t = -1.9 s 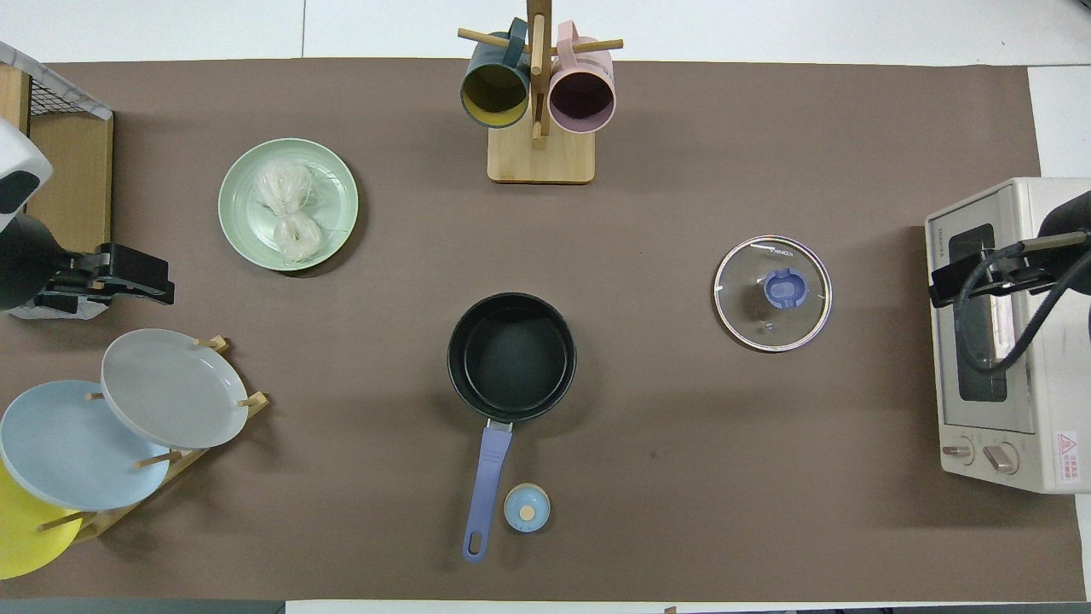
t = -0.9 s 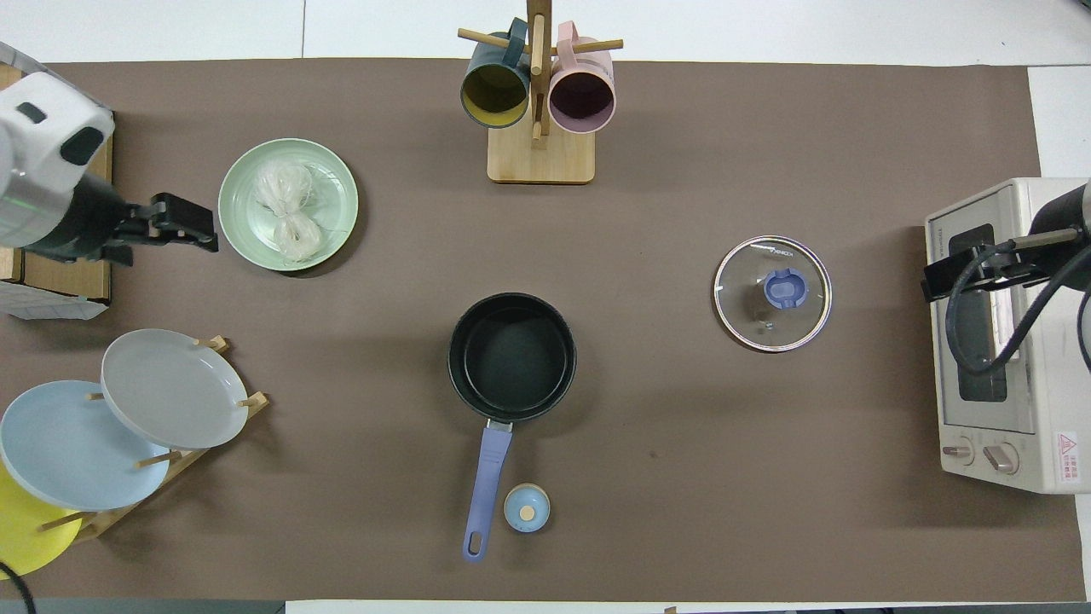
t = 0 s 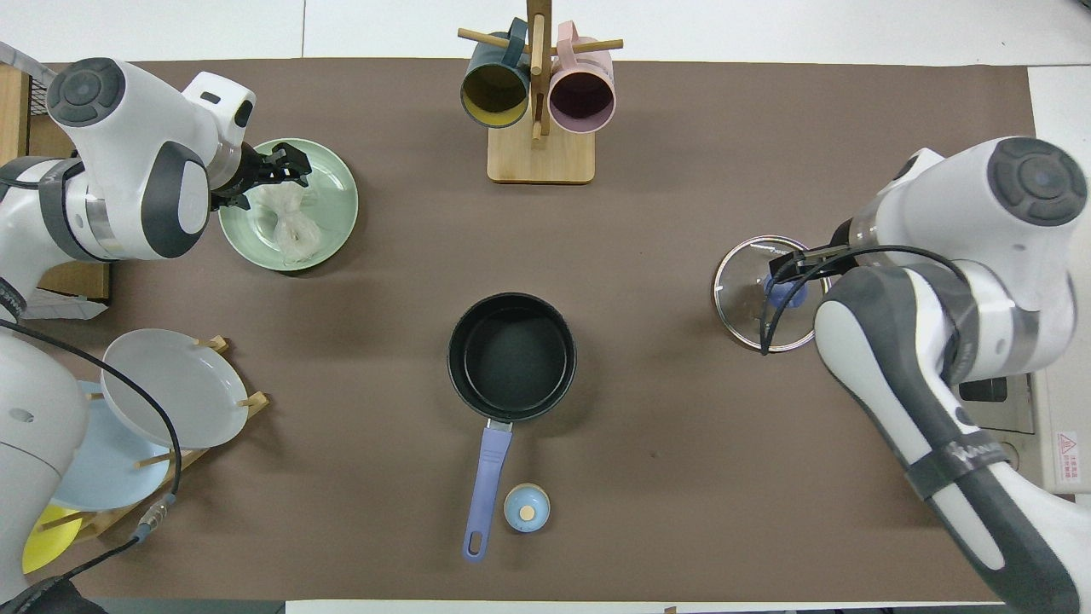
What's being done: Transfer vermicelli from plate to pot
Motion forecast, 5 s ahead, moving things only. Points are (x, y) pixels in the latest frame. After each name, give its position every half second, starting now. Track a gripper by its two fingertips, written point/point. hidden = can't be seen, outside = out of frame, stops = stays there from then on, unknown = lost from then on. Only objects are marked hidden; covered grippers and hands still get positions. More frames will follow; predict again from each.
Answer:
white vermicelli bundle: (290, 208) (295, 211) (330, 228) (363, 248) (486, 363) (518, 387) (516, 375) (506, 358) (506, 358) (506, 358) hidden
glass lid with blue knob: (772, 293) (772, 293) (772, 293) (772, 293) (772, 293) (772, 293) (774, 283) (753, 273) (642, 292) (559, 324) hidden
robot's left gripper: (299, 177)/(245, 199) (291, 181)/(274, 188) (277, 172)/(265, 177) (417, 253)/(402, 262) (506, 350)/(493, 357) (508, 352)/(497, 358) (510, 337)/(499, 342) (438, 259)/(384, 286) (224, 238)/(135, 259) (207, 266)/(121, 274) (201, 280)/(114, 288)
robot's right gripper: (852, 264)/(785, 275) (801, 281)/(741, 293) (807, 278)/(748, 294) (814, 280)/(756, 297) (810, 283)/(757, 301) (803, 285)/(765, 299) (807, 269)/(767, 284) (805, 257)/(762, 275) (678, 288)/(627, 300) (575, 335)/(524, 342) (535, 354)/(488, 361)

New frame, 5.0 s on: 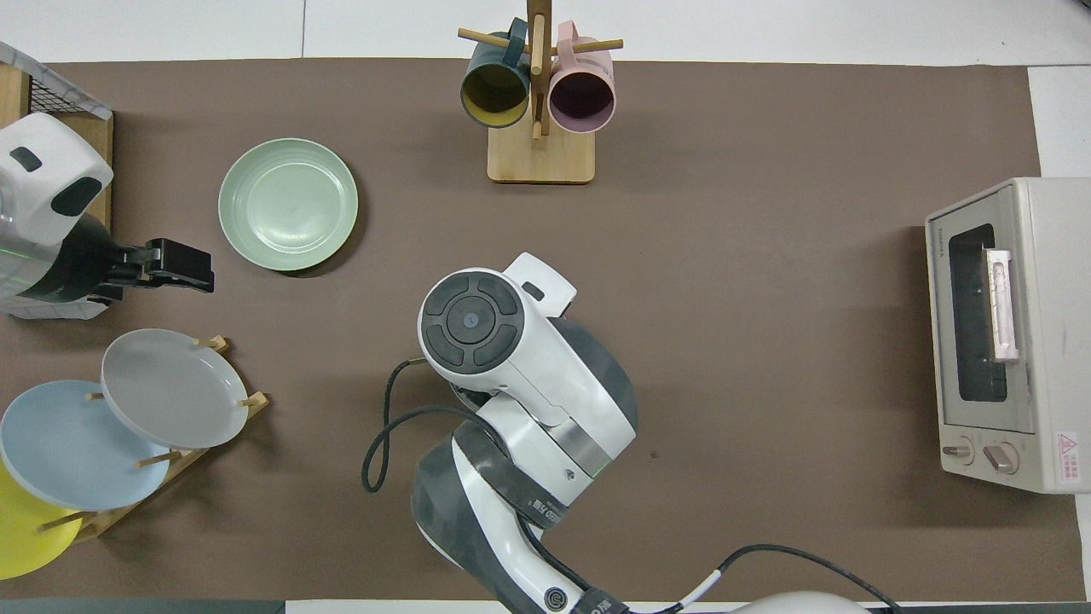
robot's left gripper: (201, 280)/(114, 288) (181, 295)/(90, 303) (169, 285)/(76, 294) stops
robot's right gripper: (535, 354)/(488, 361) (531, 358)/(484, 364) (531, 359)/(484, 365) (538, 359)/(491, 366) (544, 358)/(485, 366) (626, 290)/(553, 291) (887, 235)/(794, 240) (970, 260)/(881, 265) (994, 300)/(905, 307) (1003, 293)/(915, 299) (1018, 286)/(929, 290)

